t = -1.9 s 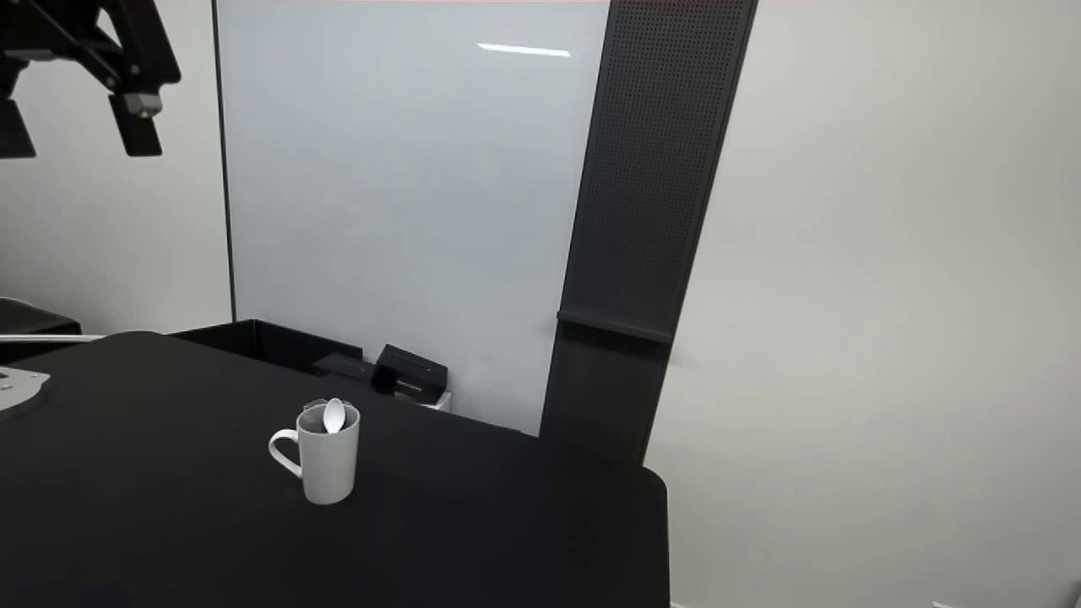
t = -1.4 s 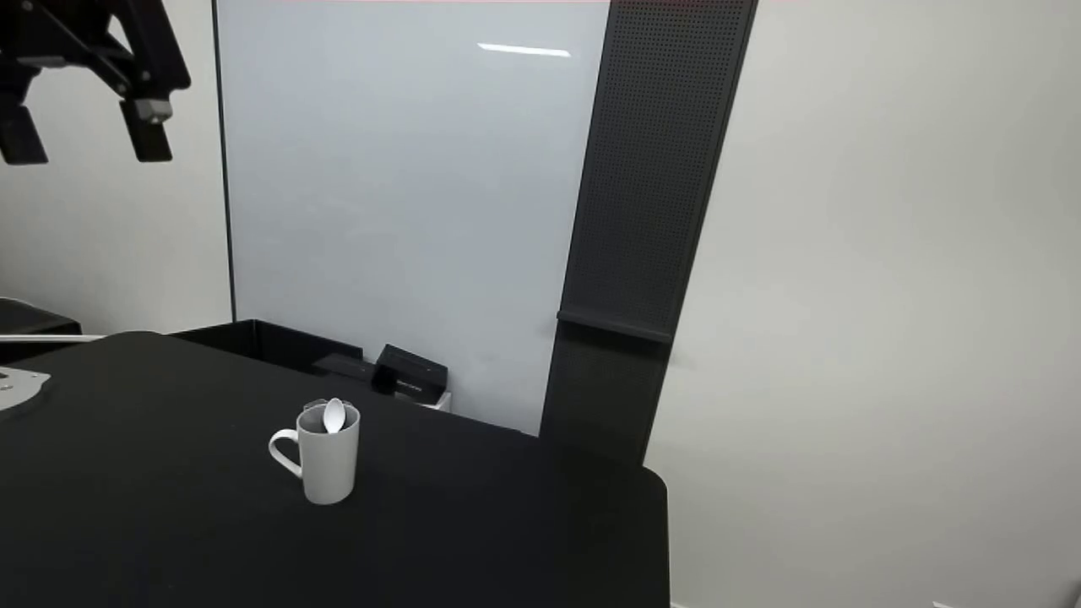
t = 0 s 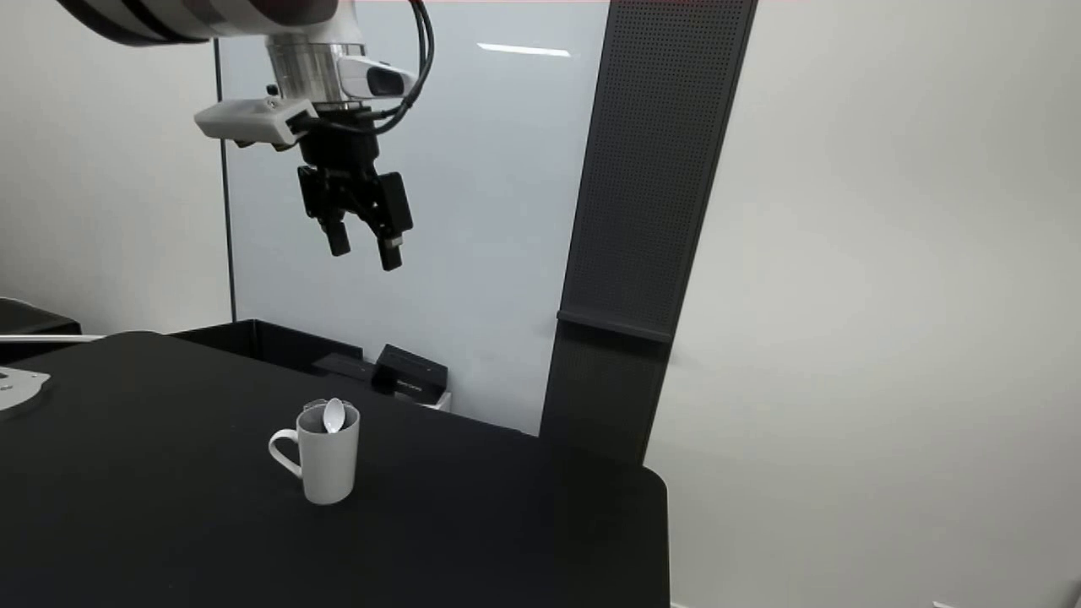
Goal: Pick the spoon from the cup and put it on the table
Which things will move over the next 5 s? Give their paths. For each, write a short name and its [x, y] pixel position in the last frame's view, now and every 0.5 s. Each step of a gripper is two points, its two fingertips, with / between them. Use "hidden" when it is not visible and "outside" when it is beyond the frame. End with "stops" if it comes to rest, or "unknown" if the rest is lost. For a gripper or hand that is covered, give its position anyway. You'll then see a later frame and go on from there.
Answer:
gripper: [392, 267]/[345, 254] [390, 284]/[367, 268] [354, 296]/[356, 282] [352, 305]/[358, 288] [352, 310]/[357, 293] [351, 323]/[357, 306] [347, 374]/[356, 354] [337, 395]/[347, 374] [333, 399]/[344, 377] [336, 404]/[347, 382] [336, 407]/[346, 387]

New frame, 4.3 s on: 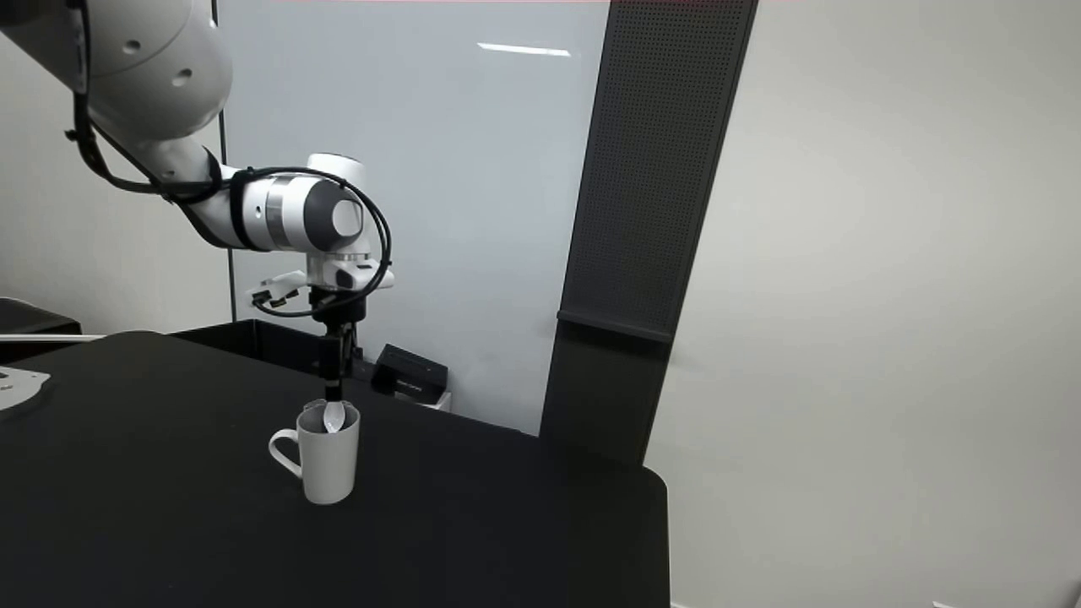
white plastic spoon: [329, 444] [329, 444] [329, 442] [332, 432] [336, 408] [336, 377] [368, 359] [407, 393] [440, 448] [433, 525] [424, 564]
gripper: [335, 401]/[345, 379] [336, 406]/[347, 384] [336, 405]/[342, 391] [339, 395]/[340, 394] [345, 369]/[345, 368] [341, 338]/[341, 337] [367, 316]/[368, 316] [418, 333]/[418, 332] [451, 403]/[451, 402] [449, 478]/[450, 477] [449, 457]/[453, 449]

